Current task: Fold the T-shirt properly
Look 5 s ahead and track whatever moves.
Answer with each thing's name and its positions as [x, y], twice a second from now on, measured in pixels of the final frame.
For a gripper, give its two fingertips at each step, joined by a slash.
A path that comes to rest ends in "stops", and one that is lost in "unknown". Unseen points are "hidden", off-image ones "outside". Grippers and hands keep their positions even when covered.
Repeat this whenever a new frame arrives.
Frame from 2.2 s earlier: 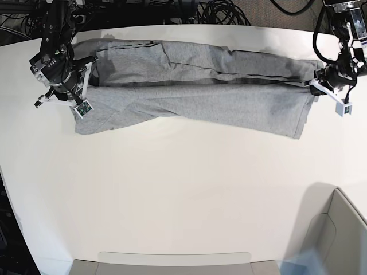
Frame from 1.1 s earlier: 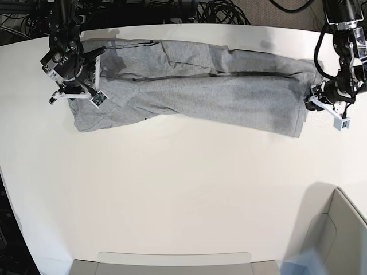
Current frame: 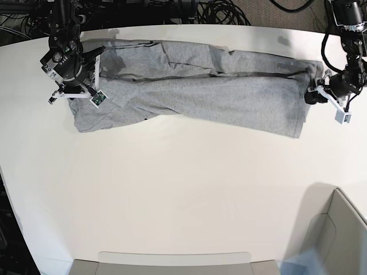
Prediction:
grey T-shirt with black lettering: [189, 87] [189, 87] [189, 87] [191, 87] [196, 87] [201, 87] [198, 86] [187, 86] [182, 85] [180, 85] [177, 85]
robot's left gripper: [313, 98]/[305, 97] [319, 96]/[311, 95] [314, 91]/[305, 89] [304, 87]/[302, 86] [324, 89]/[323, 89] [332, 95]/[330, 95] [313, 93]/[311, 92] [260, 88]/[259, 87] [253, 101]/[251, 100] [235, 86]/[233, 85] [222, 87]/[218, 85]
robot's right gripper: [89, 81]/[81, 89] [89, 81]/[81, 89] [87, 83]/[78, 90] [87, 83]/[78, 90] [87, 88]/[78, 95] [87, 89]/[79, 96] [87, 91]/[79, 98] [96, 89]/[88, 97] stops

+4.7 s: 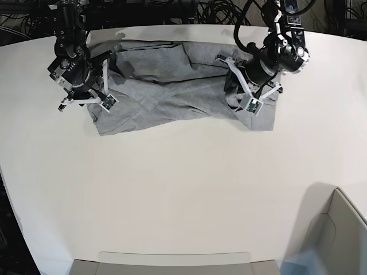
robot's left gripper: [228, 87]/[226, 86] [209, 80]/[206, 78] [215, 82]/[208, 79] [213, 87]/[211, 87] [211, 84]/[203, 81] [225, 90]/[225, 90] [219, 87]/[218, 86] [217, 90]/[212, 88] [231, 91]/[230, 91] [222, 100]/[222, 100] [189, 116]/[189, 116]

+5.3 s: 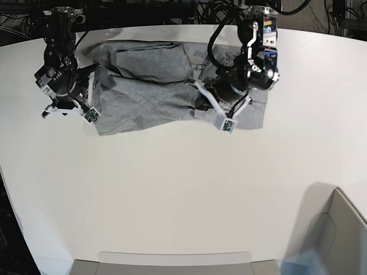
grey T-shirt with black lettering: [175, 85] [172, 84] [160, 76] [168, 83] [195, 103] stops
robot's left gripper: [199, 105]/[199, 105] [222, 82]/[222, 82] [188, 56]/[187, 56] [213, 83]/[212, 83] [251, 113]/[250, 113] [252, 118]/[252, 118] [251, 110]/[250, 110] [250, 106]/[250, 106] [250, 103]/[249, 103] [238, 98]/[237, 98] [238, 98]/[237, 97]
robot's right gripper: [84, 96]/[75, 103] [83, 101]/[74, 108] [76, 113]/[66, 118] [74, 107]/[65, 112] [66, 105]/[56, 110] [84, 104]/[75, 108] [101, 85]/[95, 85] [135, 93]/[129, 94] [133, 94]/[126, 96] [123, 102]/[115, 103] [118, 95]/[111, 94]

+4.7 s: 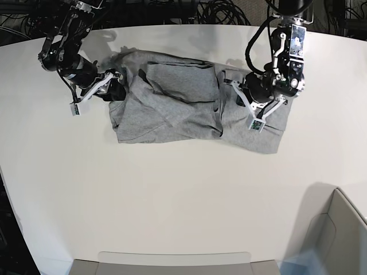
grey T-shirt with black lettering: [197, 103] [197, 103] [200, 103] [194, 107] [157, 113] [141, 118] [163, 119] [167, 118] [171, 117] [173, 115] [174, 114]
robot's left gripper: [238, 98]/[237, 97] [238, 98]/[237, 97] [237, 93]/[237, 93] [235, 98]/[234, 98] [234, 101]/[234, 101] [249, 102]/[249, 101] [273, 107]/[273, 107] stops
robot's right gripper: [121, 99]/[113, 99] [120, 96]/[113, 94] [144, 98]/[137, 97] [157, 109]/[153, 109] [100, 119]/[98, 120] [98, 141]/[96, 142] [159, 137]/[157, 139] [183, 120]/[182, 123] [198, 113]/[193, 122] [219, 112]/[213, 121] [143, 136]/[143, 136]

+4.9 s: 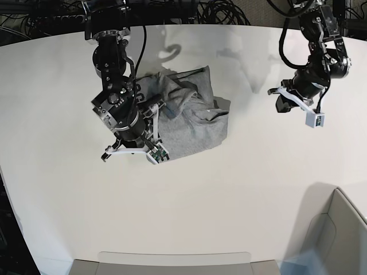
grey T-shirt with black lettering: [174, 114] [175, 113] [177, 110] [177, 110] [178, 112] [183, 122] [183, 125] [184, 126] [185, 128] [203, 136] [243, 140]
robot's left gripper: [275, 107]/[275, 107] [273, 107]/[273, 107] [272, 107]/[272, 107] [204, 87]/[204, 87] [181, 70]/[181, 70] [222, 124]/[222, 124] [227, 159]/[226, 159] [196, 143]/[196, 143] [180, 127]/[179, 127] [176, 110]/[175, 110] [244, 117]/[244, 116]
robot's right gripper: [143, 147]/[143, 147] [200, 90]/[200, 91] [180, 149]/[180, 149] [149, 158]/[149, 158] [143, 142]/[143, 142] [144, 104]/[144, 104] [126, 127]/[125, 127] [99, 128]/[99, 128] [82, 115]/[82, 115] [70, 110]/[70, 110] [77, 109]/[77, 109]

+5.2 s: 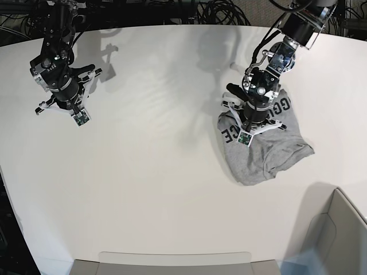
grey T-shirt with black lettering: [263, 140] [272, 135] stops
robot's left gripper: [252, 117]/[251, 117] [282, 148]/[281, 148] [281, 77]/[281, 77] [277, 42]/[277, 42] [297, 41]/[296, 41] [294, 41]/[294, 41] [290, 5]/[289, 5] outside outside outside outside
robot's right gripper: [78, 108]/[78, 108] [100, 108]/[100, 108] [115, 62]/[115, 62] [104, 37]/[104, 37] [102, 23]/[101, 23] [92, 13]/[92, 13] outside outside outside outside outside

